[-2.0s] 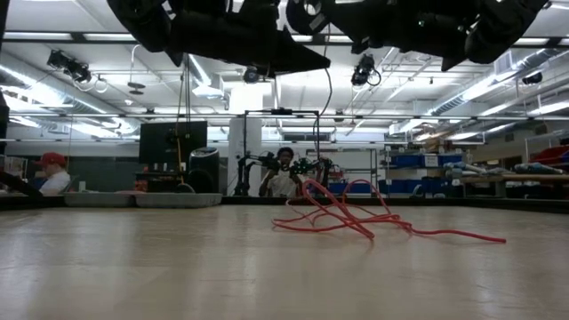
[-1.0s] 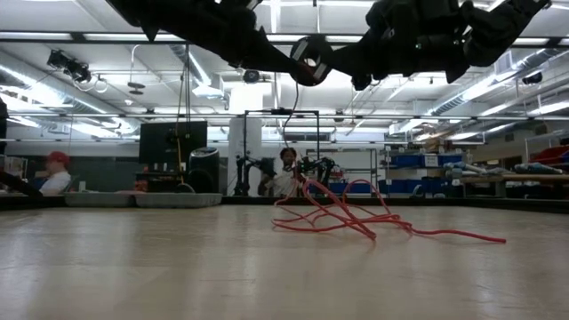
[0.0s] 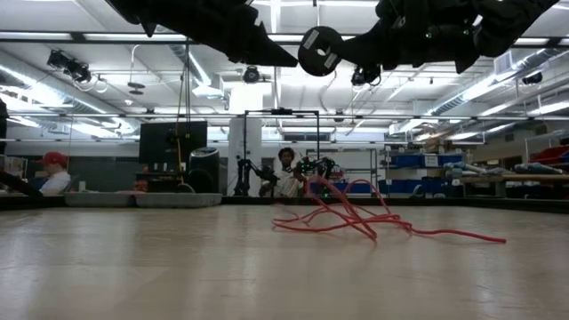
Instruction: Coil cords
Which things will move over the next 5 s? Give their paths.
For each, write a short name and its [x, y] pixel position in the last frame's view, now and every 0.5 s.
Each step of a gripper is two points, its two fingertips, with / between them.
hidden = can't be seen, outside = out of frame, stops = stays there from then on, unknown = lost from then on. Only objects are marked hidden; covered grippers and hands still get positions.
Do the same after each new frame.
black spool: [320, 51] [320, 49] [319, 33] [317, 19] [317, 18] [317, 17] [317, 13] [317, 9] [317, 10] [321, 38] [326, 70]
robot's left gripper: [296, 65]/[297, 65] [296, 66]/[298, 65] [308, 83]/[311, 80] [321, 82]/[327, 75] [326, 74]/[331, 67] [336, 68]/[340, 61] [337, 62]/[338, 54] [337, 63]/[338, 57] [337, 64]/[337, 64] [309, 70]/[309, 70] [301, 80]/[301, 80]
robot's right gripper: [332, 50]/[332, 50] [332, 49]/[332, 49] [332, 31]/[332, 31] [330, 15]/[330, 15] [329, 15]/[329, 15] [330, 14]/[330, 14] [332, 7]/[332, 7] [333, 0]/[333, 0] [333, 1]/[332, 2] [333, 39]/[333, 40] [339, 70]/[339, 70]

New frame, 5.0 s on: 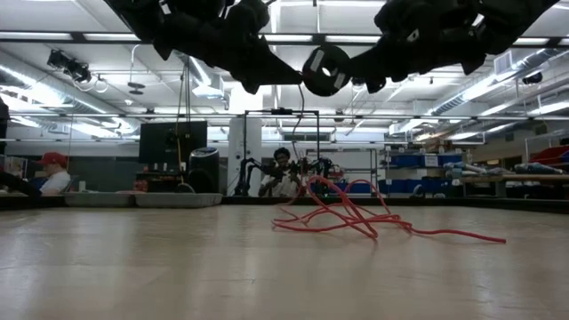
black spool: [326, 70] [333, 66] [335, 52] [336, 43] [334, 35] [325, 28] [326, 20] [325, 13] [321, 7] [317, 2] [317, 3]
red cord: [344, 204] [345, 204] [348, 201] [351, 198] [353, 196] [353, 199] [352, 198] stops
robot's left gripper: [301, 80]/[301, 80] [303, 75]/[303, 75] [315, 41]/[315, 41] [316, 41]/[316, 43] [318, 25]/[319, 27] [320, 2]/[321, 3] [314, 41]/[316, 42] [308, 54]/[309, 53] [316, 93]/[317, 91] [329, 109]/[332, 104] [343, 96]/[346, 88]
robot's right gripper: [339, 70]/[339, 70] [350, 72]/[350, 72] [351, 53]/[351, 53] [352, 46]/[352, 46] [350, 38]/[350, 38] [340, 31]/[340, 31] [342, 33]/[342, 33] [336, 9]/[335, 9] outside stops

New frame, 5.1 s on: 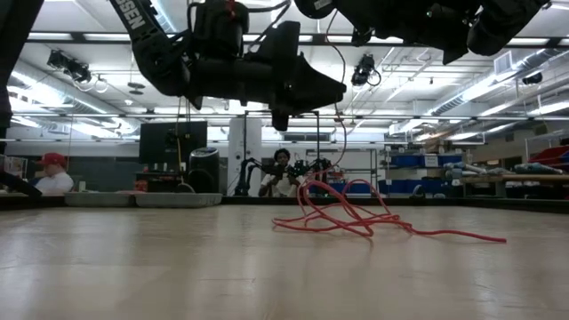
black spool: [317, 3] [316, 4] [315, 7] [330, 18] [349, 31] [359, 50] [361, 71] [346, 80] [311, 28] [305, 4] [305, 1]
robot's left gripper: [342, 97]/[346, 90] [345, 110]/[345, 109] [345, 111]/[345, 111] [337, 116]/[337, 116] [329, 123]/[329, 123] [296, 112]/[296, 112] [293, 82]/[293, 82] [303, 59]/[303, 59] [307, 39]/[307, 39] [322, 45]/[322, 45] [325, 33]/[325, 33]
robot's right gripper: outside [329, 0]/[329, 0] [329, 4]/[329, 4] [340, 17]/[340, 17] [361, 33]/[361, 33] [371, 50]/[371, 50] [378, 69]/[378, 69] [364, 81]/[364, 81] [327, 34]/[327, 34] outside outside

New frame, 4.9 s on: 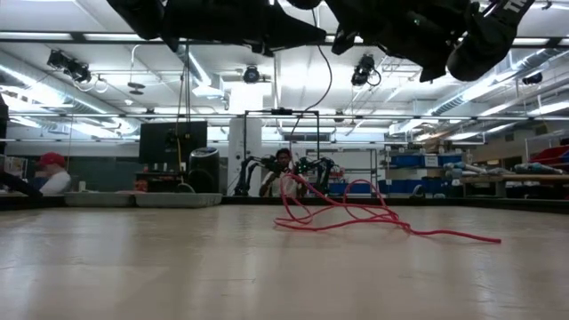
black spool: [305, 1] hidden [330, 28] [338, 44] [338, 33] [319, 32] [301, 31] [291, 49] [285, 68] [279, 56] [275, 55]
robot's left gripper: [325, 37]/[325, 37] [327, 15]/[327, 15] [314, 44]/[314, 44] [312, 45]/[312, 45] [314, 16]/[314, 16] [308, 27]/[308, 27] [315, 30]/[315, 30] [316, 34]/[316, 34] [311, 40]/[311, 40] stops
robot's right gripper: outside outside [341, 29]/[341, 29] [353, 47]/[353, 47] [355, 36]/[355, 36] [352, 15]/[352, 15] [316, 34]/[316, 34] [310, 53]/[310, 53] [297, 71]/[297, 71] [297, 55]/[297, 55] [294, 67]/[294, 67]

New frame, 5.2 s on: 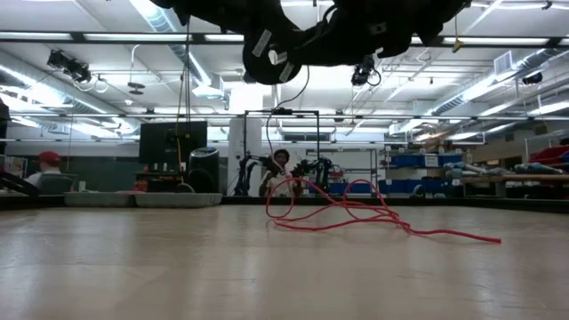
black spool: [273, 55] [274, 59] [280, 42] [284, 26] [289, 11] [300, 5] [303, 20] [304, 3] hidden [307, 12] [315, 76]
robot's left gripper: [310, 44]/[310, 44] [309, 43]/[309, 43] [309, 43]/[309, 43] [312, 41]/[312, 41] [315, 52]/[315, 52] [307, 59]/[307, 59] [293, 77]/[293, 77] [307, 60]/[307, 60] [315, 57]/[315, 57] [314, 84]/[314, 84] [289, 102]/[289, 102]
robot's right gripper: [290, 60]/[290, 60] [291, 64]/[291, 64] [297, 49]/[297, 49] [289, 32]/[289, 32] [290, 9]/[290, 9] [300, 6]/[300, 6] [319, 34]/[319, 34] outside outside [317, 16]/[317, 16] [327, 78]/[327, 78]

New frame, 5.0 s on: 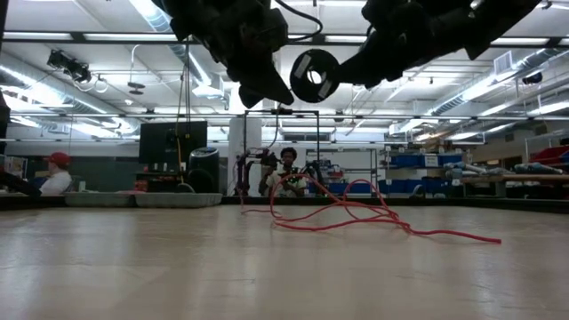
black spool: [315, 76] [326, 104] [322, 71] [317, 33] [322, 25] [326, 22] [329, 29] [327, 34] [328, 30] [331, 28] [328, 24]
robot's left gripper: [289, 102]/[289, 102] [289, 88]/[289, 88] [314, 57]/[314, 57] [323, 31]/[323, 31] [325, 40]/[325, 39] [331, 49]/[329, 45] [319, 75]/[317, 71] [306, 81]/[304, 78] [305, 62]/[305, 60] [306, 60]/[306, 57] [310, 51]/[310, 48]
robot's right gripper: [327, 78]/[327, 78] [339, 104]/[339, 104] [332, 78]/[332, 78] [331, 30]/[331, 30] [340, 29]/[340, 29] [343, 25]/[343, 25] [347, 34]/[347, 34] [344, 46]/[343, 46] [345, 30]/[344, 30] stops

